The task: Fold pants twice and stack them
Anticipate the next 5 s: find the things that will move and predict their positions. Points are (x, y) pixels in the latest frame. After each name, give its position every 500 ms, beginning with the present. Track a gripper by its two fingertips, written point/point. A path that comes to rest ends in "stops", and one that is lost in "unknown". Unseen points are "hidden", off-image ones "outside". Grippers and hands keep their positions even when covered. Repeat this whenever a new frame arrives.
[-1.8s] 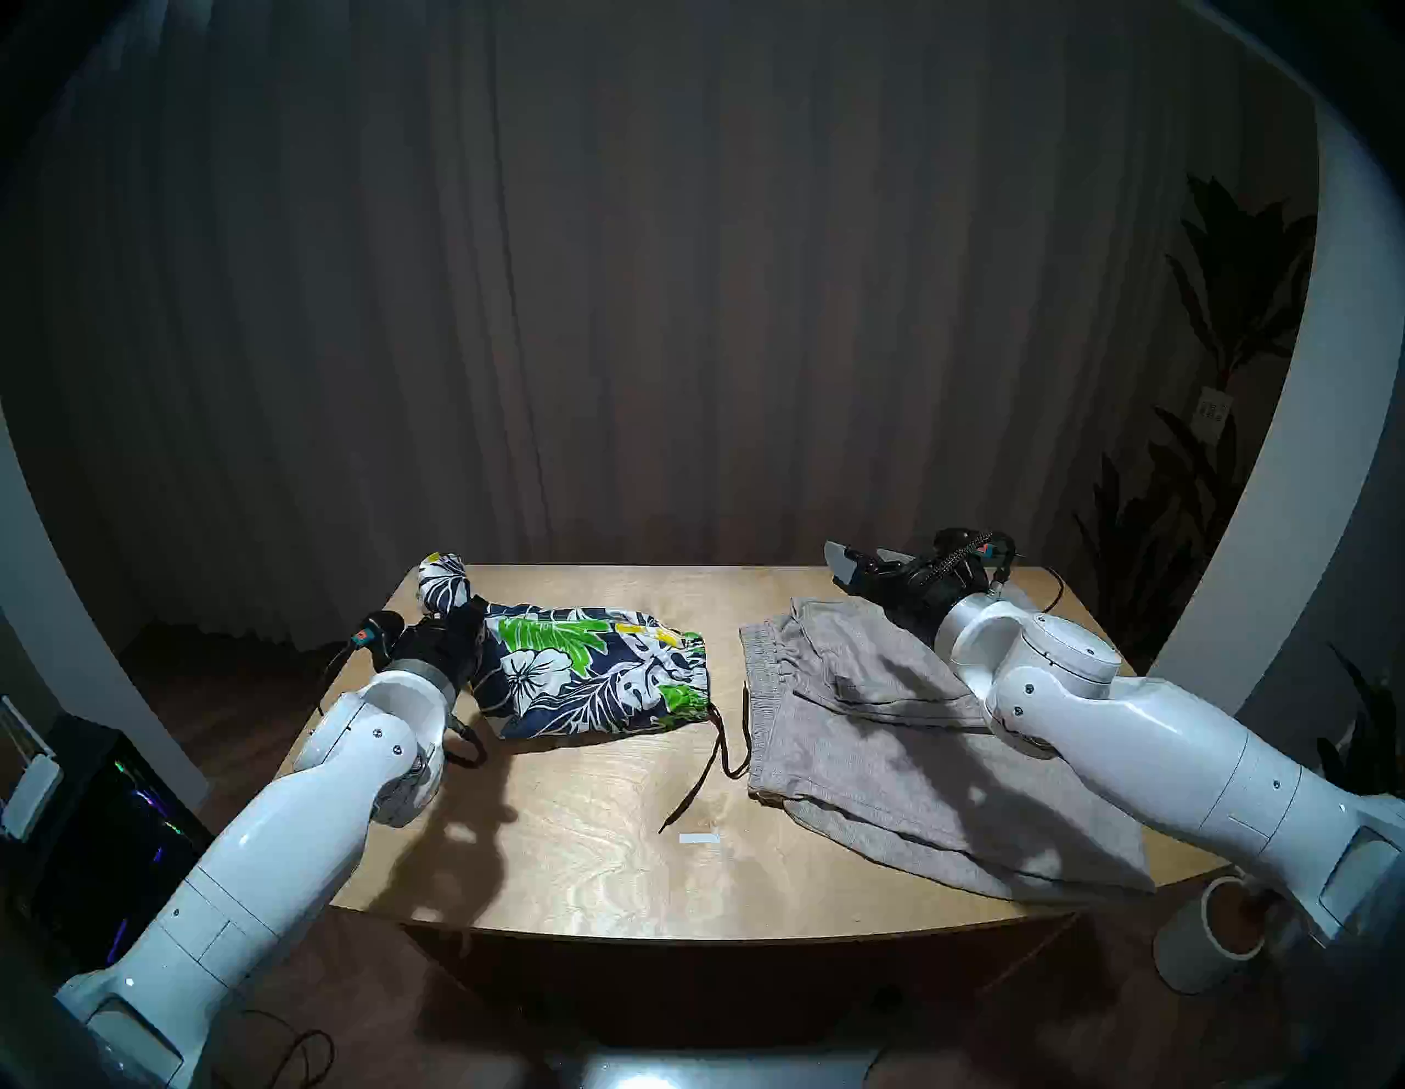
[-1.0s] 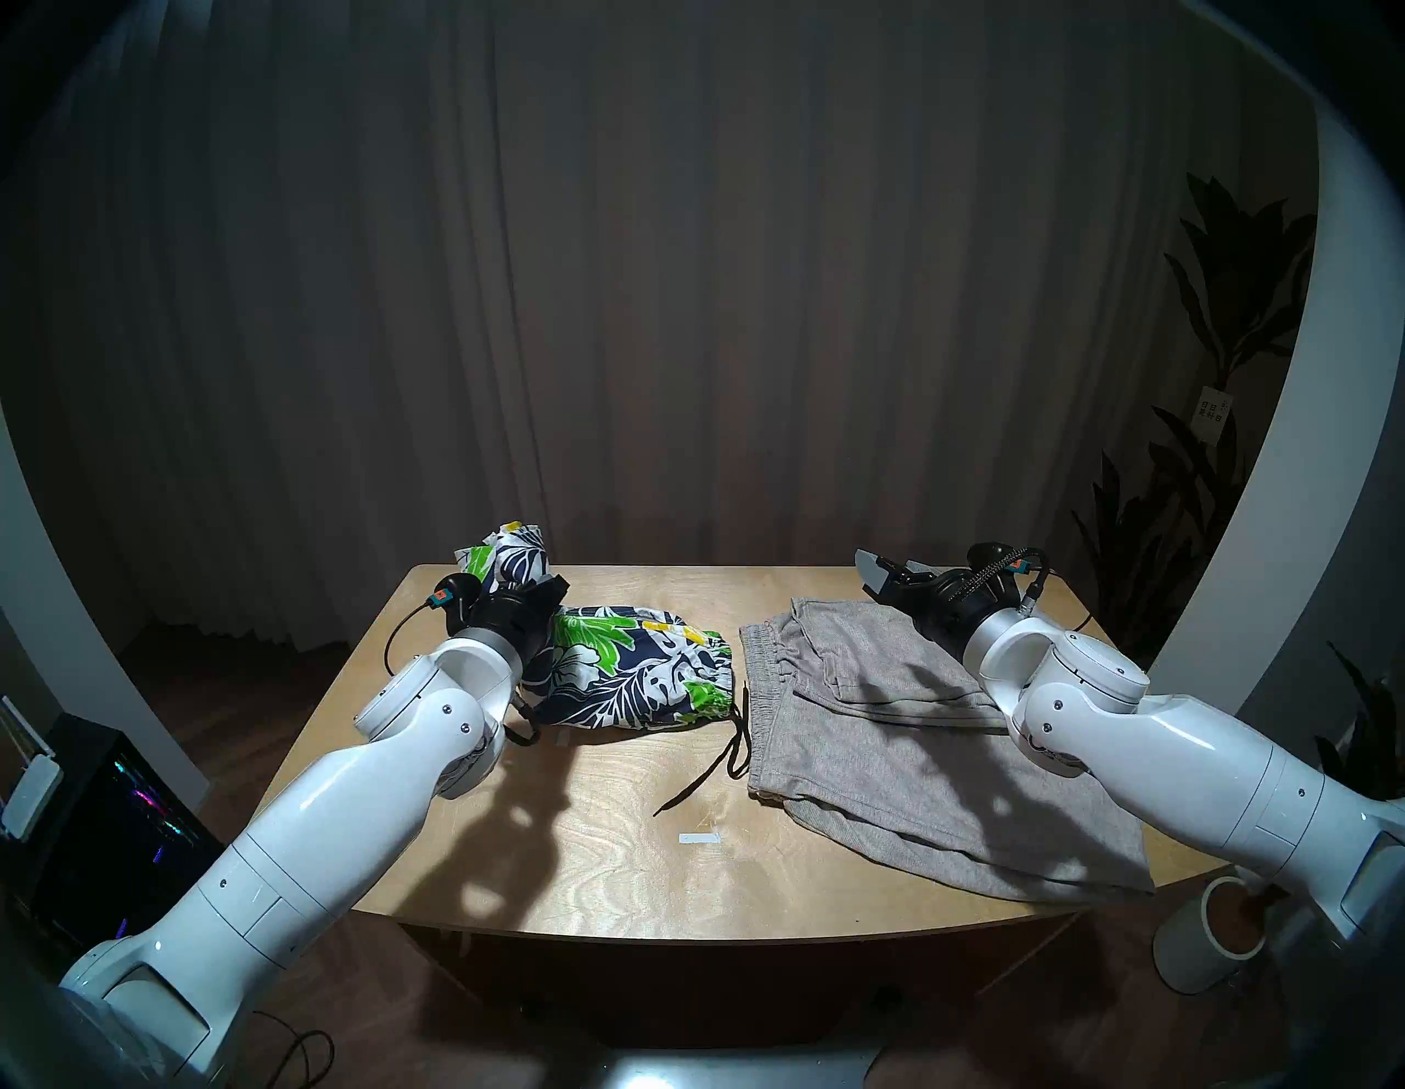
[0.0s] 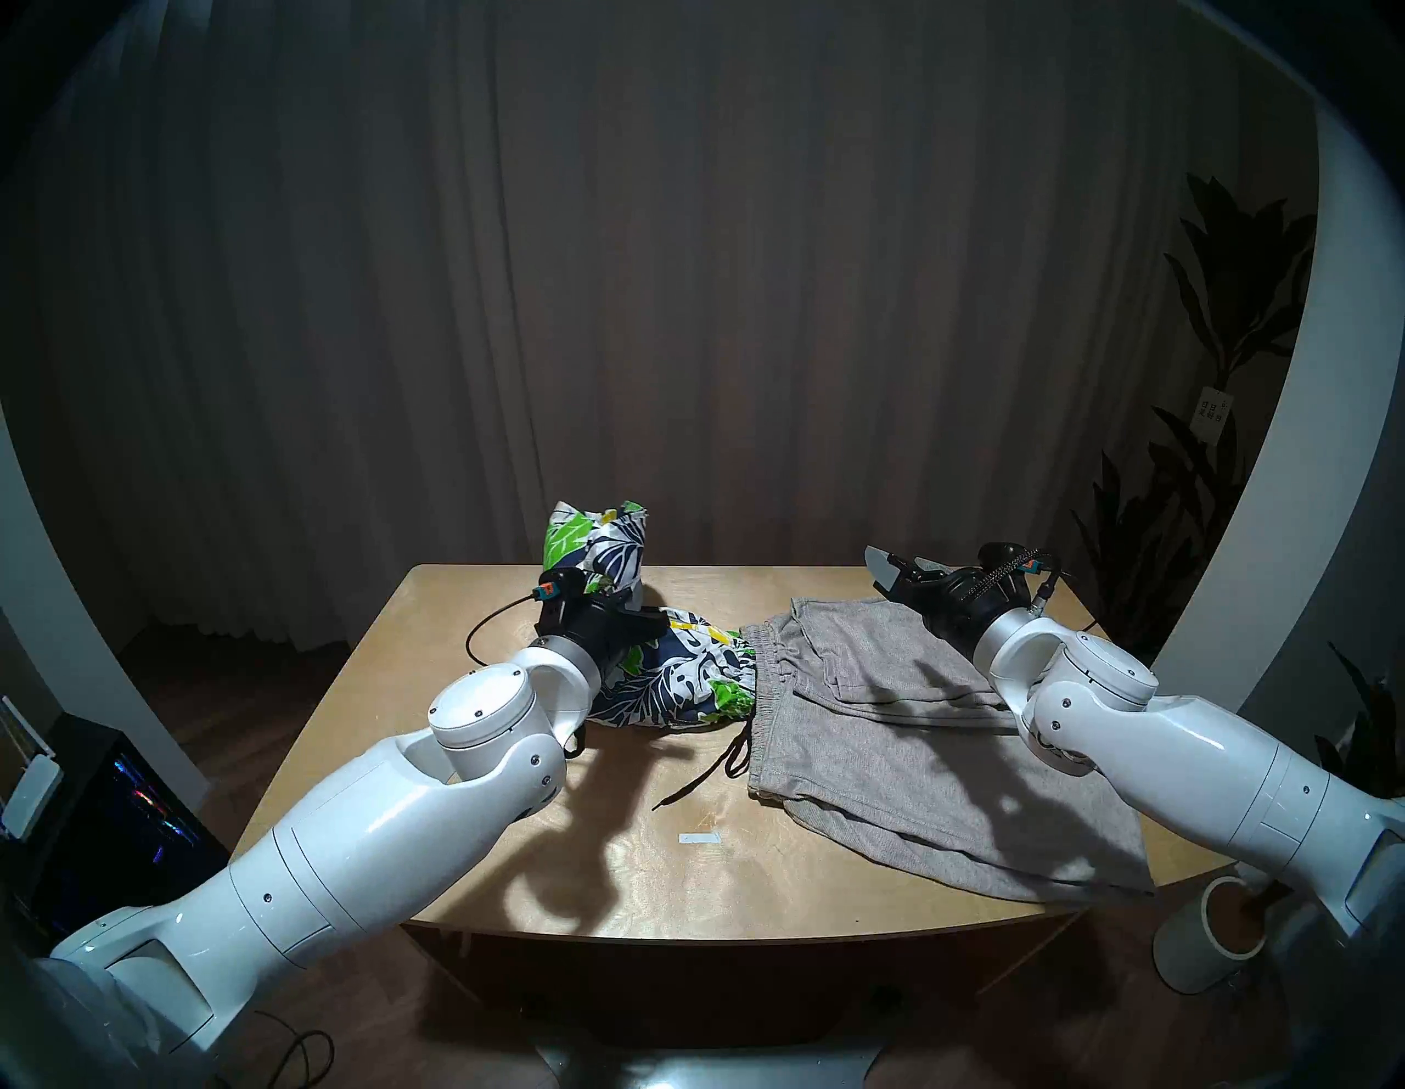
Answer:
leaf-patterned shorts: (648, 645) (651, 649) (656, 654) (661, 661) stops
robot's left gripper: (634, 577)/(636, 577) (674, 621)/(676, 621) (716, 669)/(718, 670) (726, 688)/(729, 689) (720, 683)/(766, 723) (753, 696)/(781, 720) (649, 609)/(707, 621) (640, 617)/(697, 624) (689, 639)/(746, 659) (714, 657)/(772, 680) (674, 567)/(737, 567)

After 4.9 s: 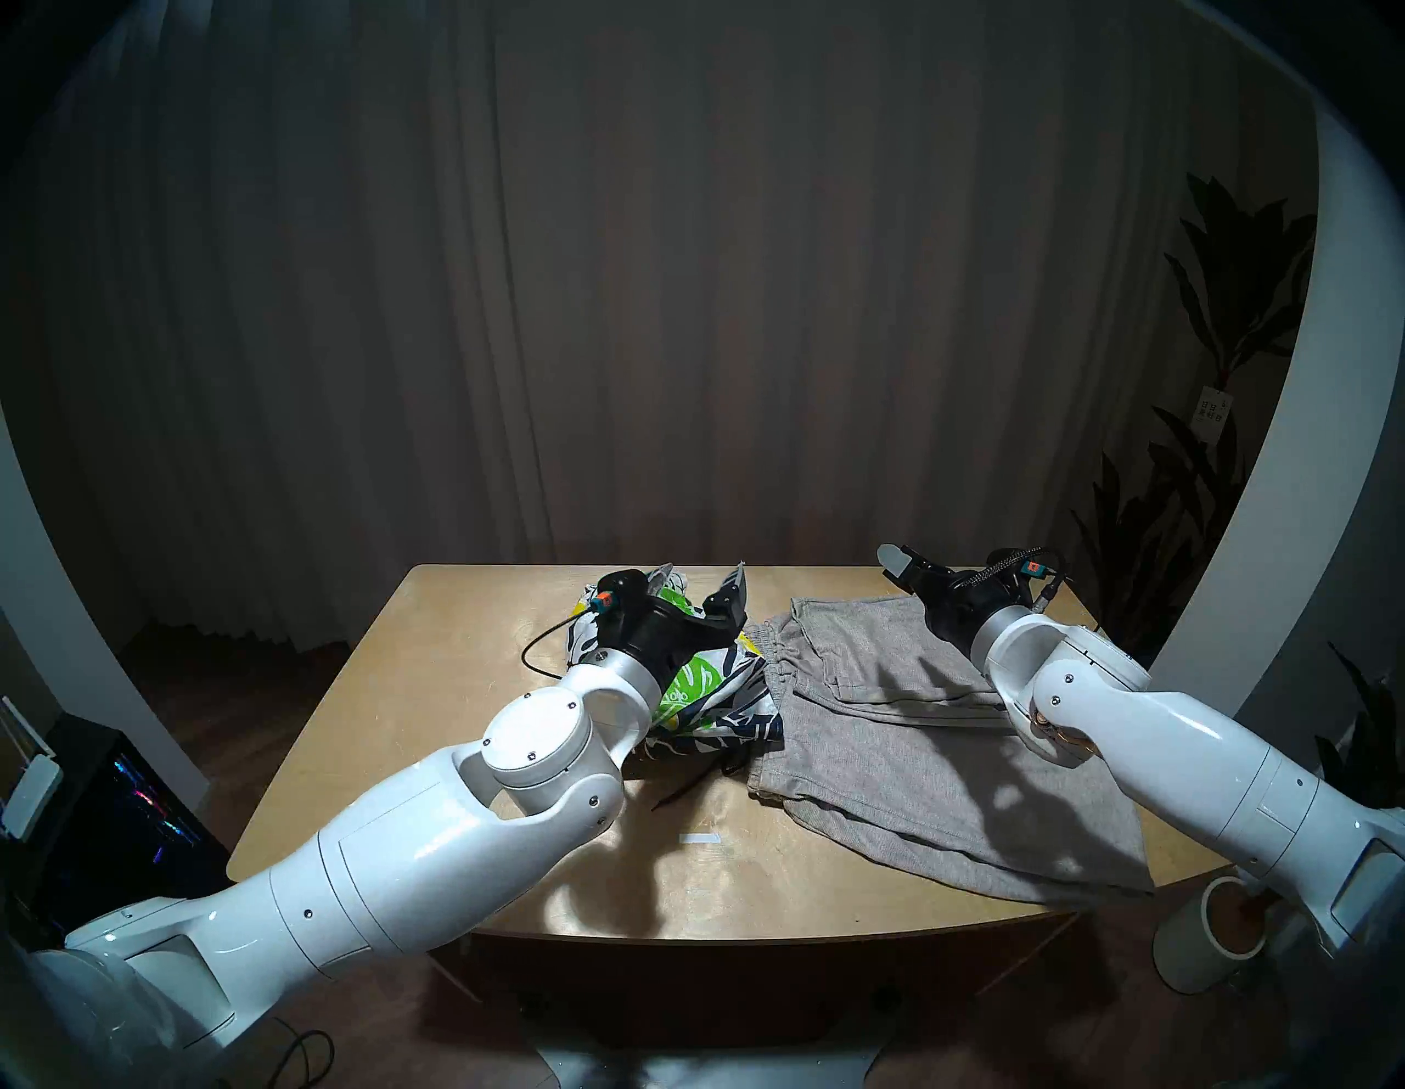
robot's left gripper: (680, 571)/(743, 574) (673, 588)/(733, 579) (686, 626)/(741, 609) (708, 651)/(760, 625) (727, 676)/(776, 647) (742, 714)/(790, 685) (741, 740)/(788, 711) (744, 748)/(788, 717) (755, 770)/(799, 739) (759, 768)/(802, 736) (759, 782)/(802, 750)
robot's right gripper: (921, 571)/(881, 545) (917, 588)/(886, 548) (941, 618)/(915, 569) (1000, 654)/(975, 601) (1006, 687)/(980, 631) (1015, 690)/(989, 633) (1031, 713)/(1005, 656) (1044, 706)/(1021, 649) (1060, 727)/(1039, 669) (1079, 734)/(1060, 676) (1086, 726)/(1070, 668)

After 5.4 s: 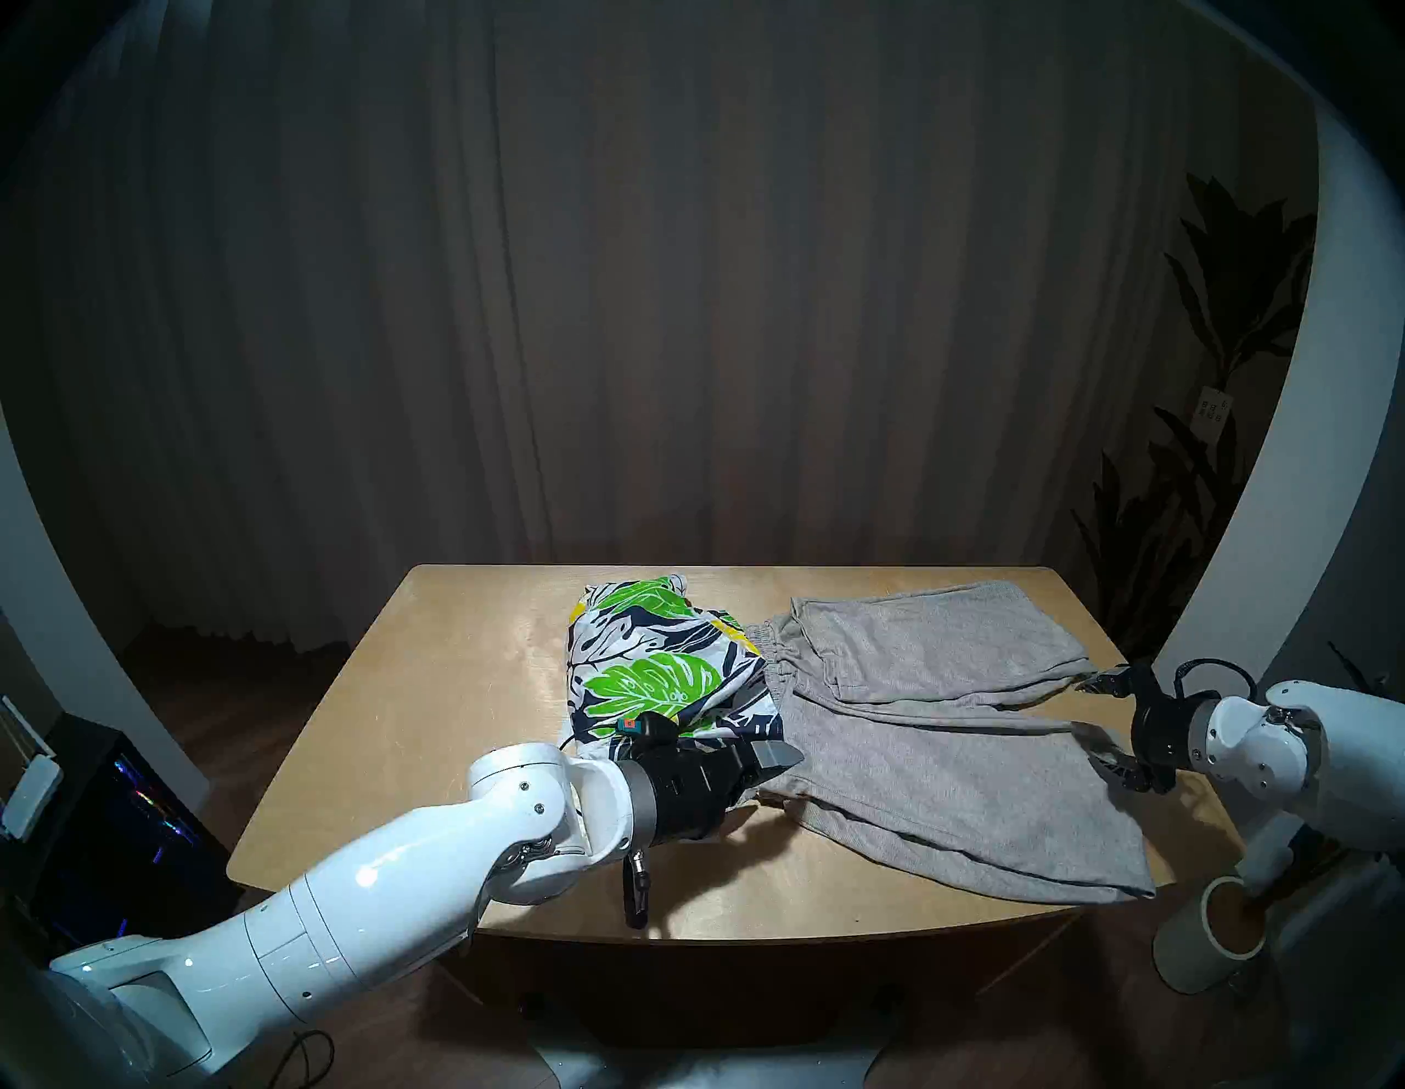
robot's left gripper: (758, 793)/(801, 761) (757, 804)/(800, 772) (759, 814)/(802, 782) (767, 820)/(811, 788) (775, 828)/(818, 796) (774, 832)/(818, 800) (773, 833)/(816, 801) (774, 827)/(816, 794) (779, 823)/(820, 790) (787, 821)/(828, 789) (794, 821)/(836, 790)
robot's right gripper: (1089, 747)/(1074, 688) (1101, 754)/(1087, 694) (1117, 752)/(1106, 693) (1134, 770)/(1123, 710) (1149, 795)/(1138, 735) (1162, 807)/(1153, 746) (1153, 820)/(1147, 757) (1113, 832)/(1107, 765) (1118, 827)/(1114, 759) (1141, 814)/(1138, 748) (1169, 838)/(1165, 773)

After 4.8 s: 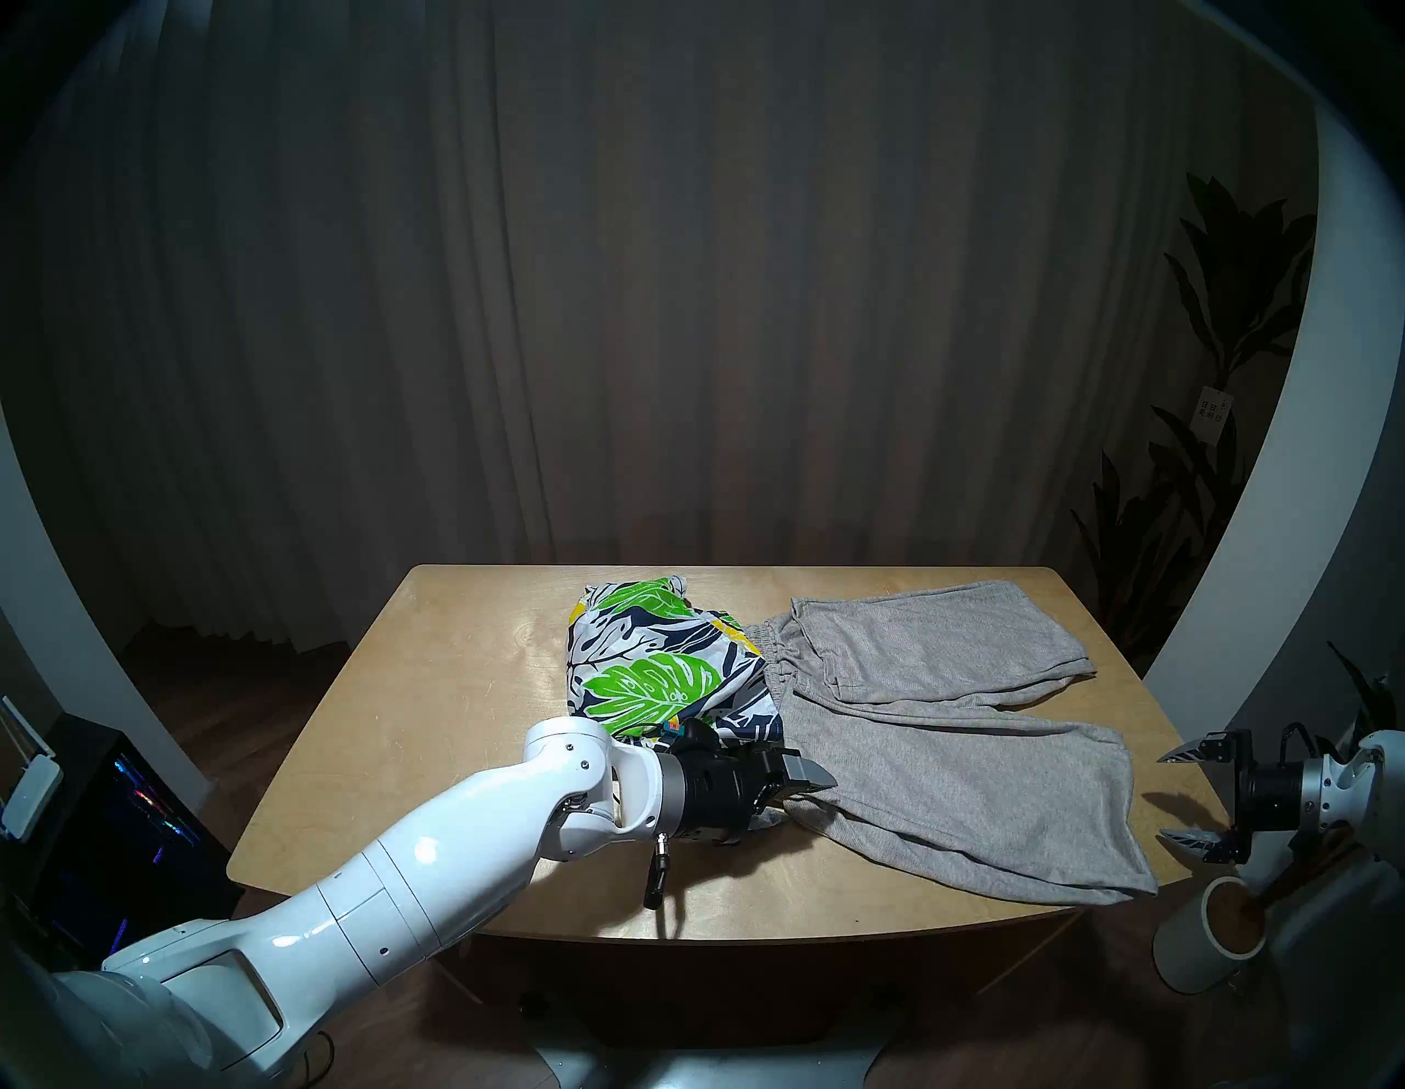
robot's right gripper: (1159, 826)/(1156, 760) (1172, 845)/(1166, 781) (1141, 831)/(1135, 765) (1118, 830)/(1110, 764) (1128, 848)/(1116, 784) (1145, 856)/(1131, 794) (1135, 863)/(1119, 802) (1120, 872)/(1103, 811) (1110, 880)/(1092, 819) (1104, 886)/(1086, 826) (1102, 890)/(1084, 830)

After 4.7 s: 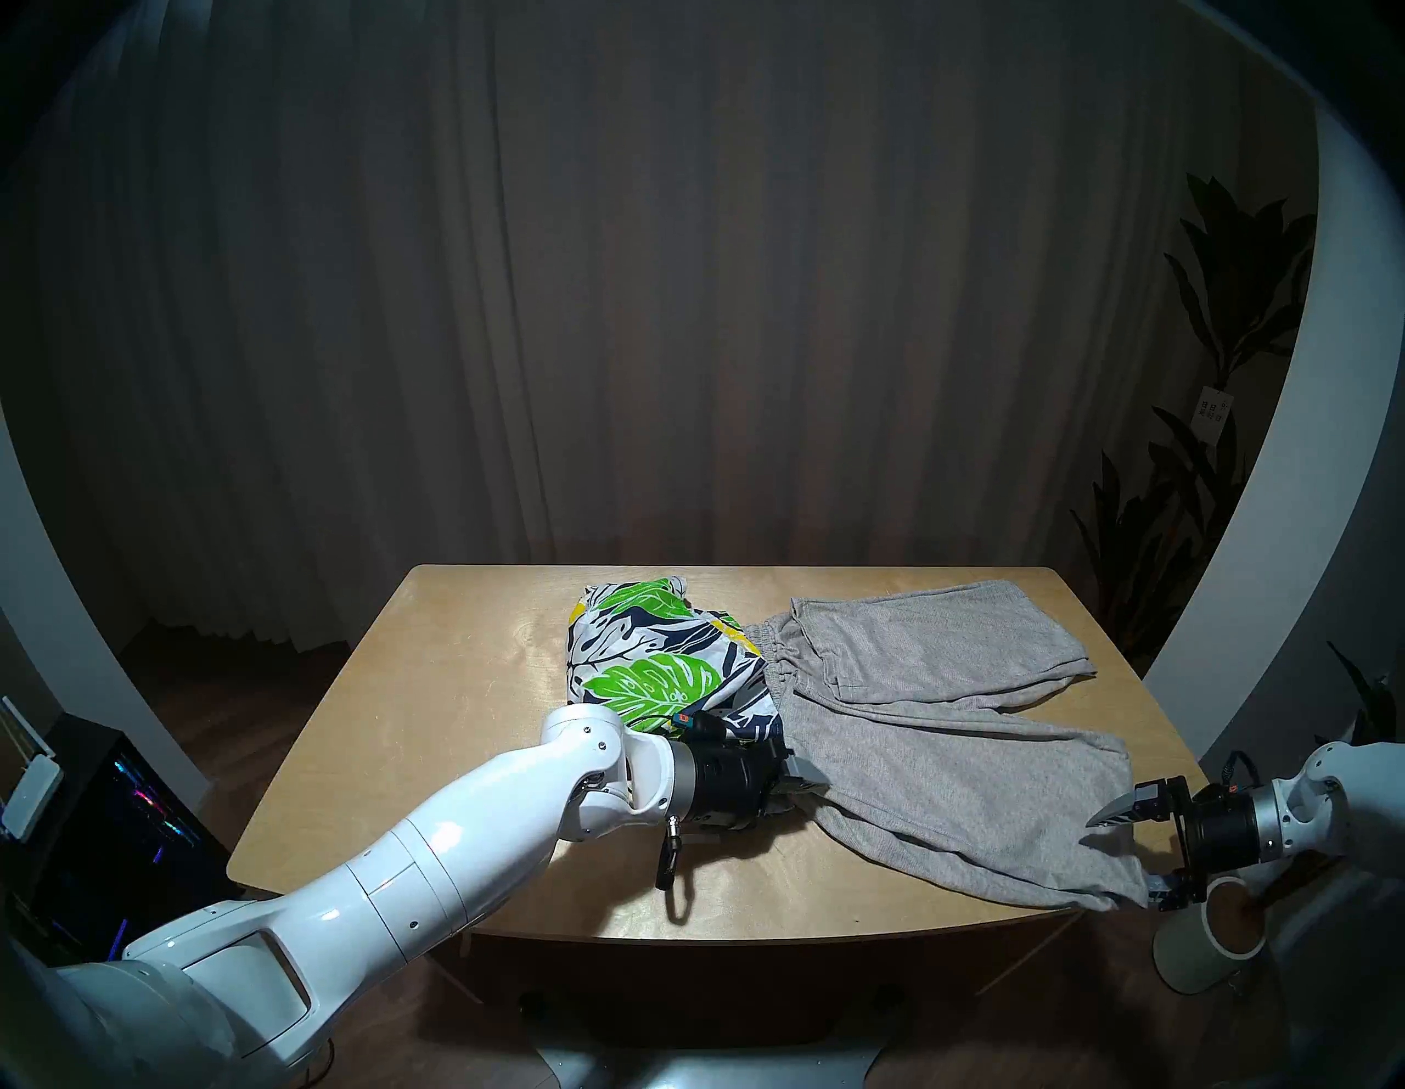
gray shorts: (944, 740) (945, 740) (946, 740) (947, 726) (949, 711) (951, 689) (955, 671) (958, 667) stops
robot's left gripper: (801, 809)/(836, 780) (809, 796)/(821, 786) (814, 790)/(815, 789) (815, 784)/(816, 783) (823, 779)/(825, 778) (843, 750)/(844, 749) (848, 701)/(850, 700) (836, 673)/(837, 672) (813, 656)/(814, 655) (801, 646)/(802, 645) (791, 641)/(792, 639)
robot's right gripper: (1104, 886)/(1086, 827) (1102, 896)/(1083, 837) (1098, 897)/(1092, 880) (1114, 860)/(1114, 858) (1135, 785)/(1134, 783) (1153, 736)/(1153, 734) (1161, 691)/(1162, 689) (1148, 639)/(1148, 637) (1129, 623)/(1130, 621) (1110, 616)/(1111, 614) (1086, 599)/(1087, 597)

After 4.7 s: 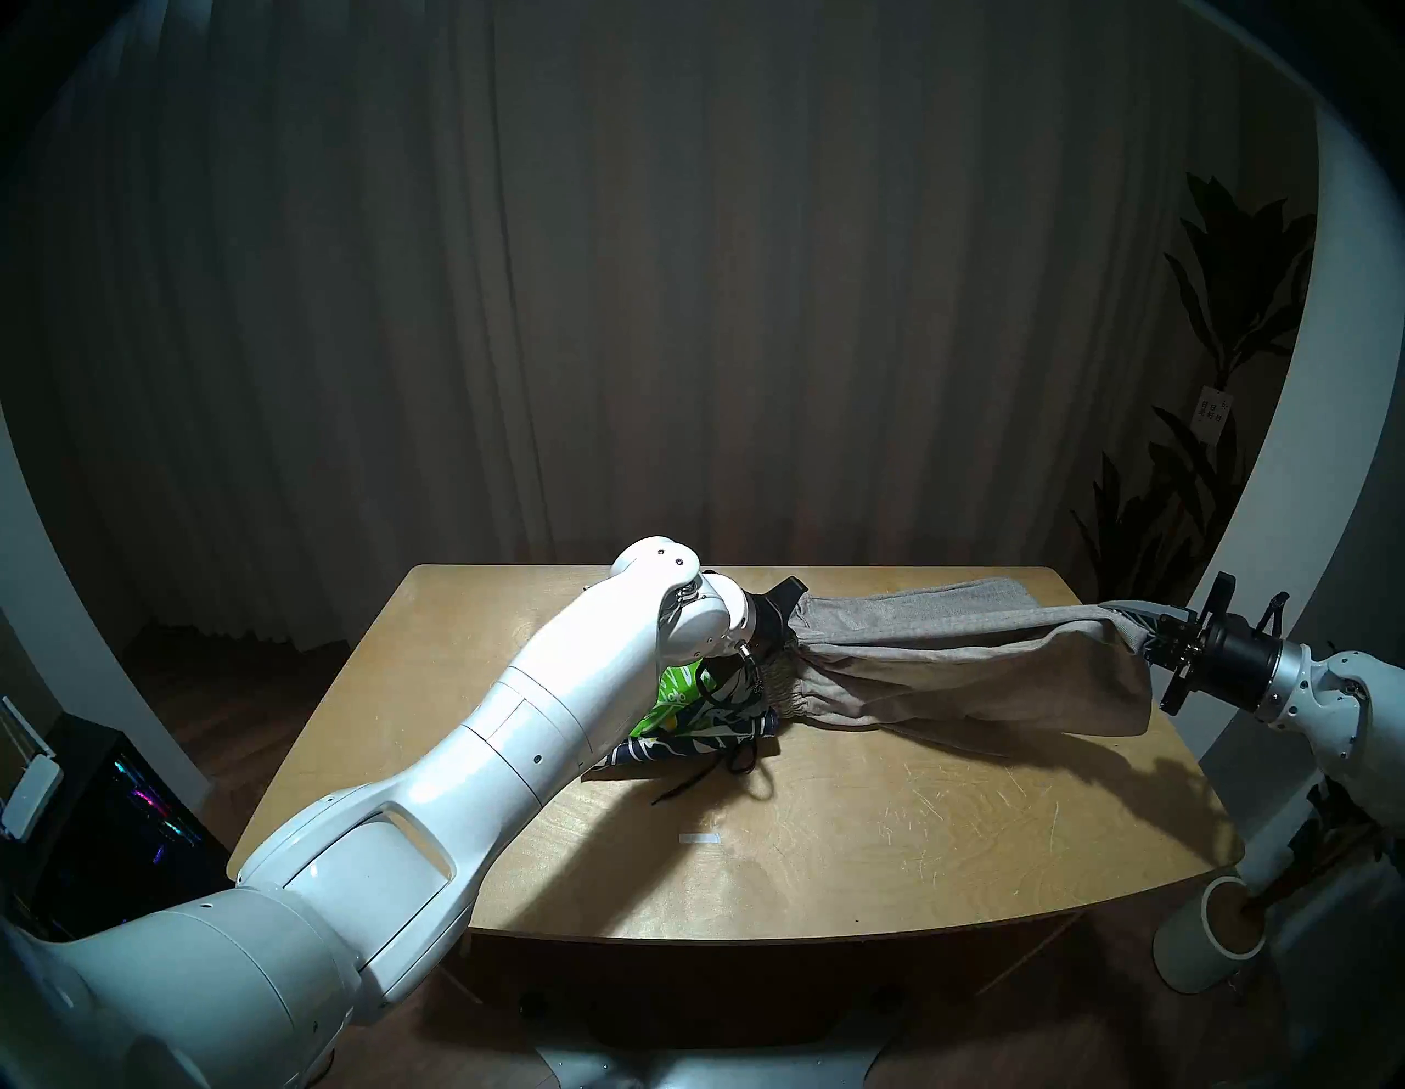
gray shorts: (962, 659) (963, 656) (965, 652) (966, 649) (967, 643) (969, 637) stops
robot's left gripper: (796, 645)/(798, 644) (788, 637)/(789, 635) (798, 615)/(799, 614) (794, 605)/(795, 604) (793, 601)/(794, 600) (783, 597)/(784, 596) stops
robot's right gripper: (1100, 610)/(1100, 608) (1080, 594)/(1081, 592) (1087, 577)/(1087, 575) (1088, 566)/(1088, 564) (1090, 560)/(1090, 558) (1098, 555)/(1099, 553) (1100, 546)/(1100, 544) (1102, 547)/(1102, 545) (1090, 547)/(1090, 545) stops

